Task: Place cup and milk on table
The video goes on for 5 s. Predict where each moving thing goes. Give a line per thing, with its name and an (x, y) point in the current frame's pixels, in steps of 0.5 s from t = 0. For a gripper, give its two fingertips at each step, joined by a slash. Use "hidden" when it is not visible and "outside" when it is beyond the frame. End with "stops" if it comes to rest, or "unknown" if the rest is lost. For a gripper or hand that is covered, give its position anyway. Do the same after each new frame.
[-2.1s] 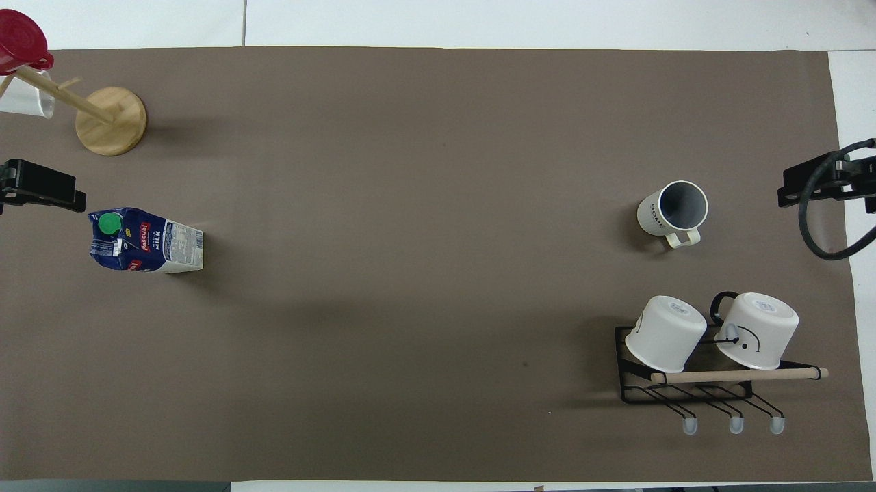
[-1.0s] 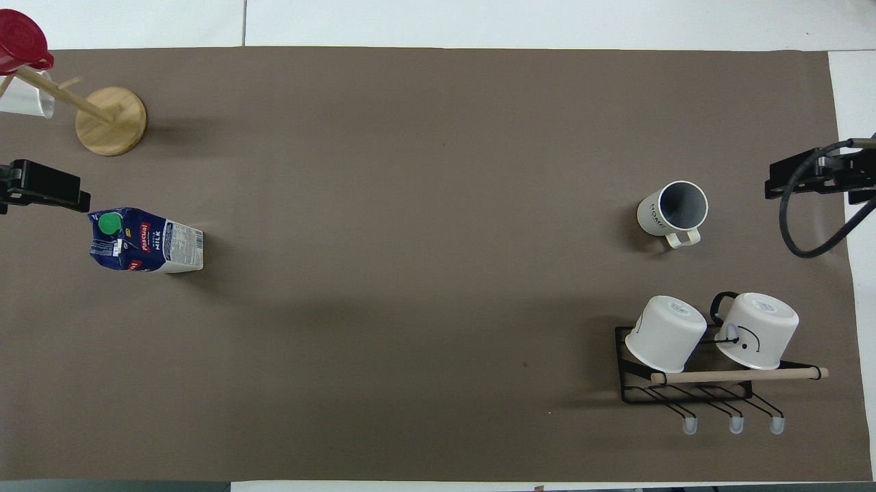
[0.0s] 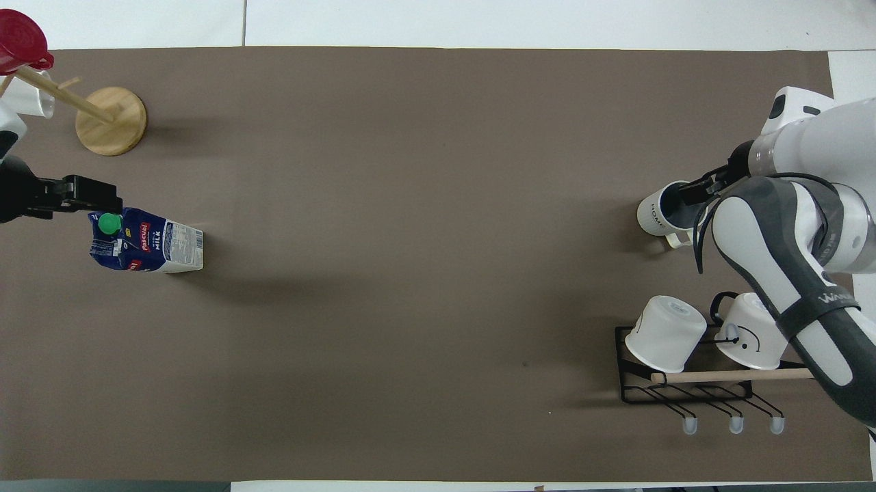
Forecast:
blue milk carton: (146, 241) (146, 241) (146, 240) (143, 235) (121, 223) (96, 215) (162, 205) (314, 207) hidden hidden hidden
white cup with grey interior: (672, 213) (672, 212) (666, 204) (609, 190) (508, 207) (492, 227) stops
robot's left gripper: (113, 204)/(47, 209) (130, 219)/(70, 226) (144, 229)/(87, 236) (131, 221)/(104, 225) (100, 207)/(73, 210) (62, 198)/(31, 202) (156, 184)/(126, 187) (325, 189)/(298, 194) (419, 198)/(394, 203) (436, 202)/(411, 206) (445, 219)/(420, 222)
robot's right gripper: (730, 164)/(684, 190) (709, 178)/(677, 199) (688, 191)/(686, 193) (631, 170)/(629, 171) (514, 201)/(512, 202) (512, 216)/(510, 217) (521, 212)/(502, 219) (603, 173)/(547, 186) (737, 177)/(670, 179) (873, 207)/(793, 197) (863, 206)/(784, 195)

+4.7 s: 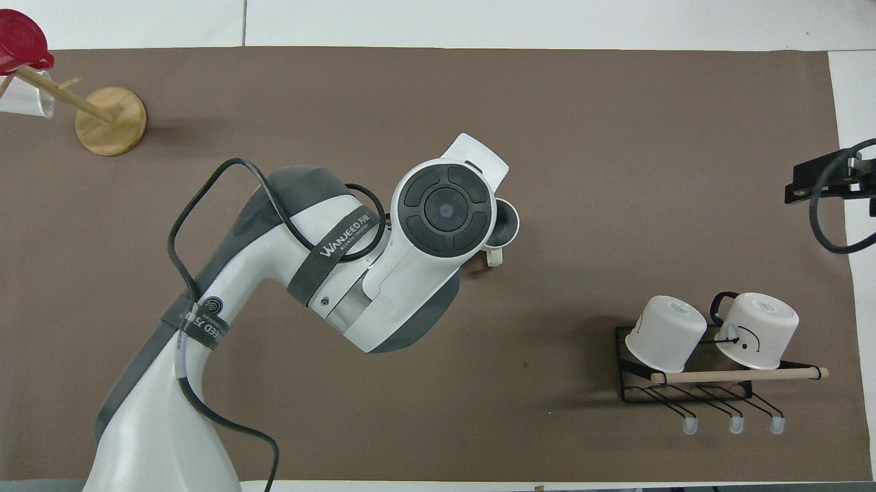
robot's left gripper: (445, 214)/(420, 218) (444, 220)/(419, 224) (444, 221)/(419, 225) (444, 216)/(419, 220) (455, 208)/(403, 218) (394, 191)/(328, 208) (239, 173)/(172, 189) (98, 186)/(19, 196) (67, 195)/outside (60, 201)/outside (65, 204)/outside

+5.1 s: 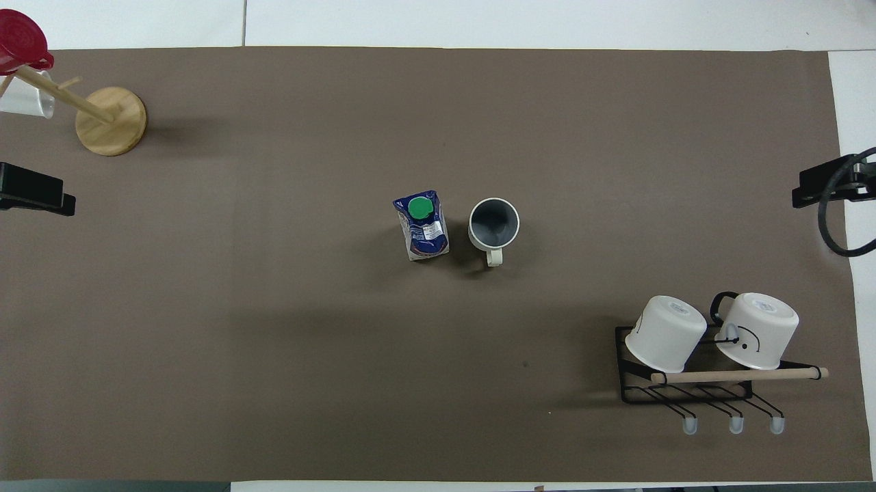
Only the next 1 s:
robot's left gripper: (65, 205)/outside (67, 206)/outside (48, 209)/outside

